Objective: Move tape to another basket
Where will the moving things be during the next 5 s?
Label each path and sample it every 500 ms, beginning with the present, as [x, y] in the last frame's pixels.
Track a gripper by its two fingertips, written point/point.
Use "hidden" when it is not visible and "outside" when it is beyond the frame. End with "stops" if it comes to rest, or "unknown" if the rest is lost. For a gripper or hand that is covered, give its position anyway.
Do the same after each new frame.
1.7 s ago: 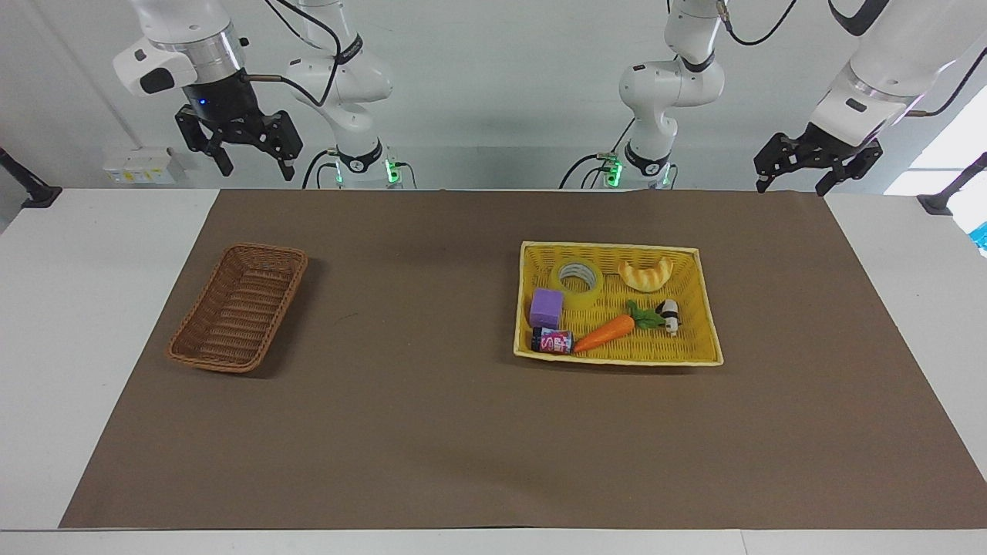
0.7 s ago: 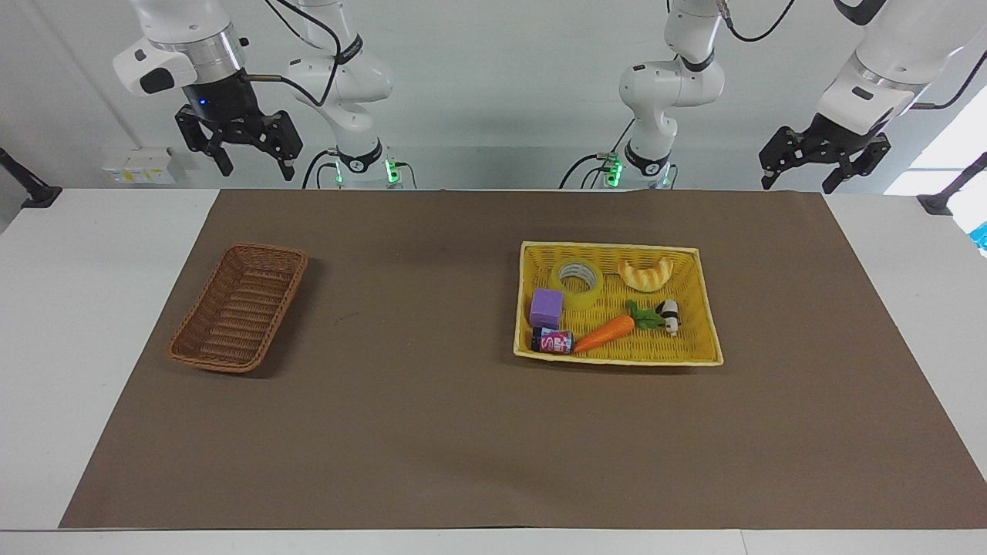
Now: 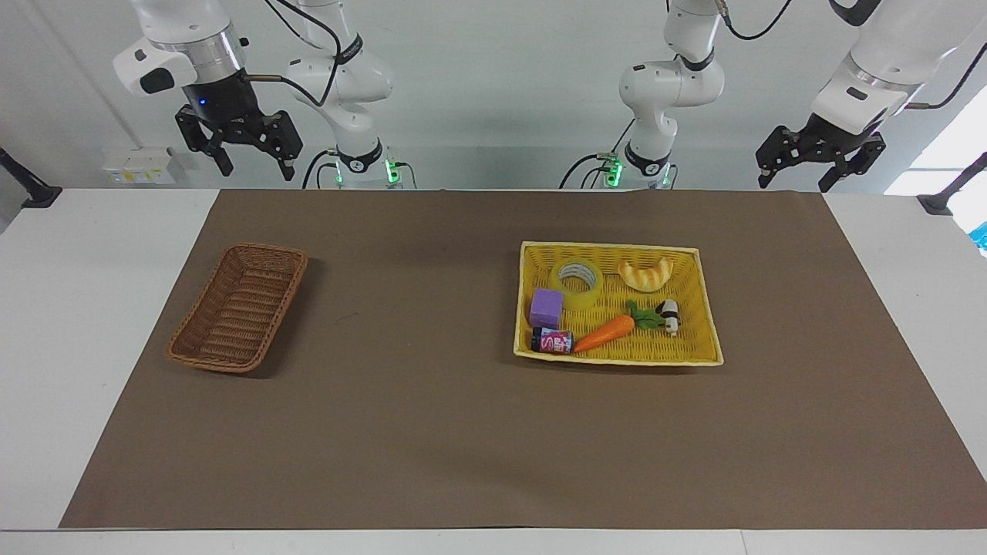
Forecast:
yellow tape roll: [577, 281] [577, 281] [577, 281] [577, 281] [577, 281] [577, 281] [577, 282] [582, 279] [584, 262] [546, 247] [487, 220]
robot's left gripper: [765, 184]/[821, 187] [743, 200]/[798, 203] [681, 222]/[732, 221] [639, 237]/[687, 235] [620, 255]/[664, 254] [585, 280]/[624, 279] [581, 292]/[598, 292] [593, 286]/[603, 286] [609, 269]/[619, 268] [561, 257]/[571, 258] [496, 226]/[507, 229]
robot's right gripper: [231, 173]/[289, 177] [231, 173]/[289, 177] [231, 173]/[289, 177] [231, 173]/[289, 177] [231, 173]/[289, 177] [231, 173]/[289, 177] [232, 173]/[289, 177] [246, 177]/[304, 178] [296, 184]/[348, 175] [380, 191]/[424, 177] [422, 198]/[459, 183]

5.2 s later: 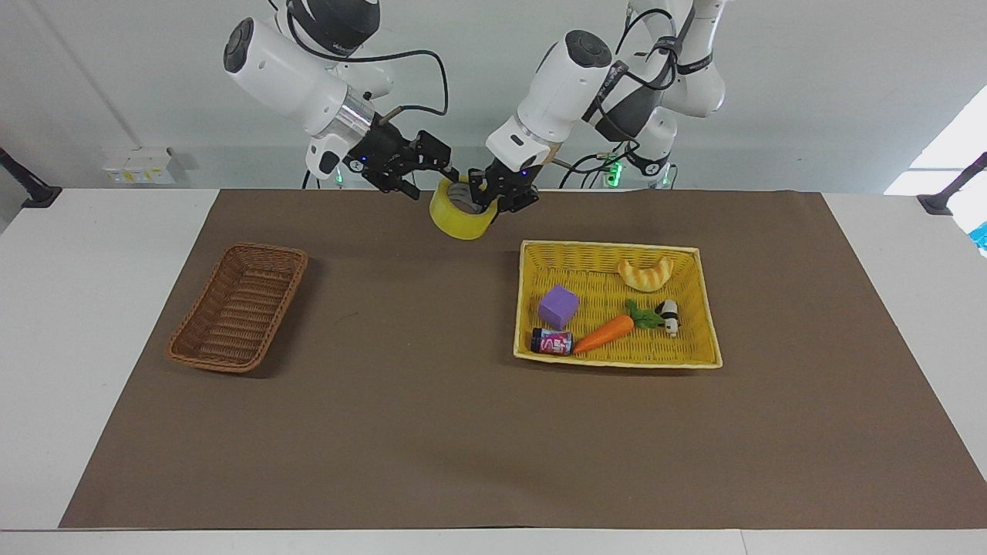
yellow tape roll: [463, 208] [447, 200] [435, 193] [428, 199] [416, 188] [407, 181] [342, 188] [300, 207] [259, 255] [243, 284] [244, 295]
robot's left gripper: [477, 218]/[488, 221] [461, 210]/[472, 212] [448, 203]/[458, 206] [443, 201]/[459, 207] [438, 184]/[479, 197] [437, 173]/[475, 184] [476, 189]/[505, 196] [512, 213]/[544, 214] [608, 248]/[646, 249] [689, 250]/[737, 256] [720, 220]/[772, 226]
robot's right gripper: [421, 195]/[457, 179] [409, 202]/[444, 182] [409, 202]/[434, 186] [416, 200]/[432, 190] [410, 199]/[410, 199] [408, 191]/[408, 191] [342, 199]/[342, 199] [299, 215]/[299, 215] [251, 267]/[251, 267] [237, 293]/[237, 293] [235, 299]/[249, 297]

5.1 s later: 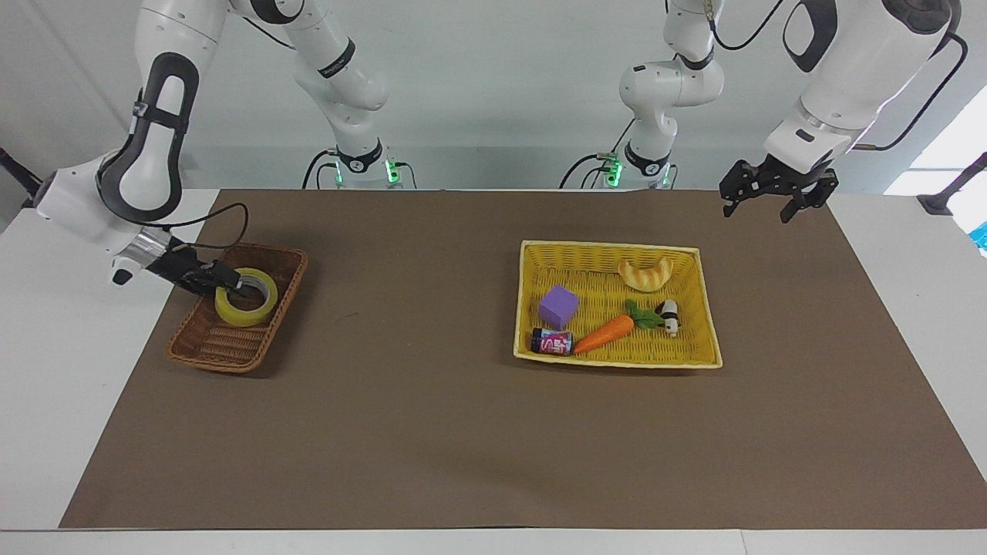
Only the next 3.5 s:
robot's left gripper: [728, 214]/[781, 219] [749, 205]/[802, 209] [756, 193]/[811, 196] [756, 193]/[811, 196] [752, 191]/[807, 194] [750, 189]/[805, 191] [758, 187]/[813, 189] [759, 187]/[813, 188]
robot's right gripper: [230, 299]/[249, 295] [192, 302]/[221, 300] [191, 290]/[232, 291] [238, 240]/[288, 247] [230, 174]/[283, 182] [228, 175]/[281, 183] [218, 162]/[274, 168] [216, 164]/[272, 170]

